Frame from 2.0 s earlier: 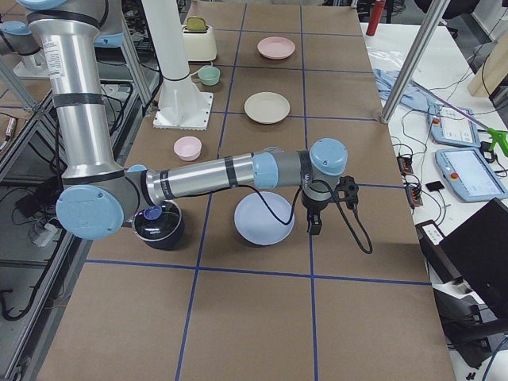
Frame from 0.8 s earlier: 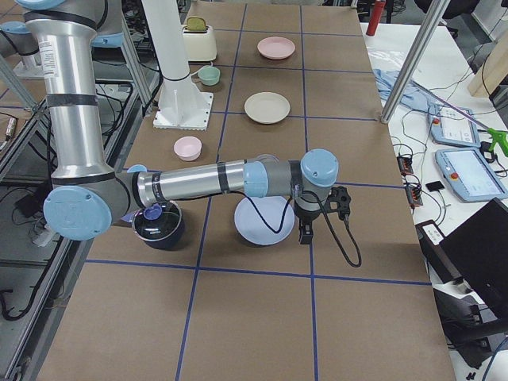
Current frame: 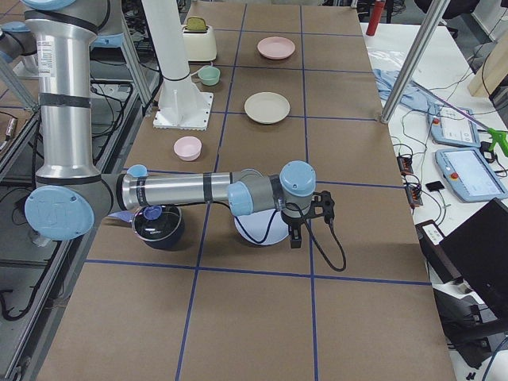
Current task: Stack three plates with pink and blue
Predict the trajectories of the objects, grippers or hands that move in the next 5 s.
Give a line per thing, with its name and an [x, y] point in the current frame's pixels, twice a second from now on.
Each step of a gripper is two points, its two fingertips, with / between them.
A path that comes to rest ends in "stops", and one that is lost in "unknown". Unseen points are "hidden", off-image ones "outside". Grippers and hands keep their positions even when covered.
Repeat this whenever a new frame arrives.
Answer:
blue plate: [264, 218] [264, 218] [264, 218] [264, 218] [264, 218] [264, 218] [264, 218] [264, 216] [264, 213] [267, 205] [271, 196]
robot's left gripper: outside outside outside outside outside outside outside outside outside outside [291, 11]/[288, 16]
robot's right gripper: [291, 216]/[294, 242] [287, 214]/[290, 239] [284, 211]/[286, 235] [280, 211]/[283, 234] [276, 217]/[280, 240] [276, 227]/[280, 250] [272, 228]/[276, 249] [269, 238]/[271, 247] [266, 237]/[267, 240] [268, 231]/[268, 233] [273, 216]/[273, 217]

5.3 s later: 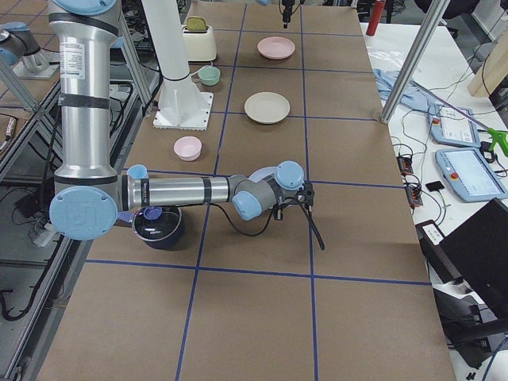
blue plate: [274, 190] [275, 184] [276, 178] [277, 173] [277, 172] [277, 172] [276, 170] [275, 168] [280, 151] [285, 133] [282, 114]
pink plate: [276, 48] [276, 48] [276, 48] [275, 50] [275, 60] [275, 70] [272, 82] [267, 97] [267, 101] [267, 104] [267, 106]
robot's left gripper: [288, 22]/[285, 28] [285, 32]/[282, 36] [281, 38]/[278, 42] [279, 41]/[279, 42] [282, 42]/[282, 42] [278, 54]/[278, 54] [265, 79]/[265, 79] [265, 85]/[265, 86] [265, 86]/[266, 87] [268, 72]/[269, 73] [280, 50]/[280, 51]
robot's right gripper: [275, 208]/[275, 209] [276, 202]/[276, 204] [275, 197]/[275, 198] [275, 191]/[275, 192] [275, 190]/[275, 191] [276, 189]/[276, 191] [276, 188]/[276, 190] [275, 187]/[275, 188] [276, 186]/[276, 187] [282, 162]/[282, 164] [276, 126]/[276, 127]

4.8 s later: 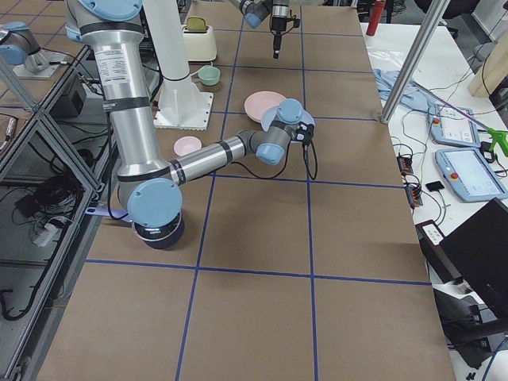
blue plate: [288, 124] [275, 103] [271, 99] [269, 100] [268, 103] stops
robot's left gripper: [275, 58]/[276, 59] [282, 47]/[282, 47] [283, 46]/[283, 47] [282, 46]/[283, 47] [284, 42]/[283, 43] [290, 21]/[286, 23] [294, 0]/[289, 5] outside/[289, 2] outside stops
robot's right gripper: [281, 141]/[280, 143] [266, 115]/[266, 116] [261, 112]/[260, 113] [262, 109]/[258, 117] [278, 119]/[271, 136] [287, 172]/[283, 194] [286, 216]/[285, 241] [286, 226]/[286, 252] [286, 229]/[285, 256] [287, 232]/[286, 259] [290, 235]/[289, 262]

